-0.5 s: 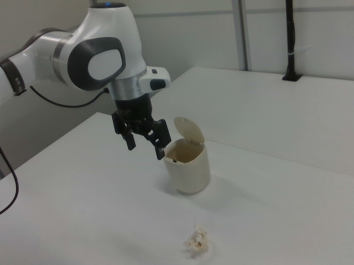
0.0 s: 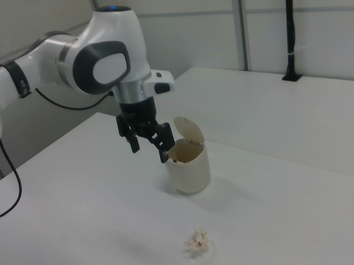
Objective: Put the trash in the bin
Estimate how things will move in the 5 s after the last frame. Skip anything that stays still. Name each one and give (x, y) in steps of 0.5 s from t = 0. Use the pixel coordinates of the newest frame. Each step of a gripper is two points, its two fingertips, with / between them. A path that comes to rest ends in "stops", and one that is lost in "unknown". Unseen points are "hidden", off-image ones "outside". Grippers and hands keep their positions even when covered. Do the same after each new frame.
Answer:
crumpled white paper: (197, 241) (197, 241) (197, 241) (197, 241) (197, 241) (197, 241) (201, 235) (197, 210) (186, 167) (175, 150) hidden
gripper: (165, 161)/(139, 152) (178, 179)/(153, 168) (193, 201)/(170, 189) (198, 216)/(174, 204) (205, 235)/(182, 223) (210, 245)/(188, 234) (206, 242)/(196, 237) (205, 212)/(198, 209) (188, 167)/(182, 163) (177, 152)/(173, 149) (181, 148)/(176, 144)

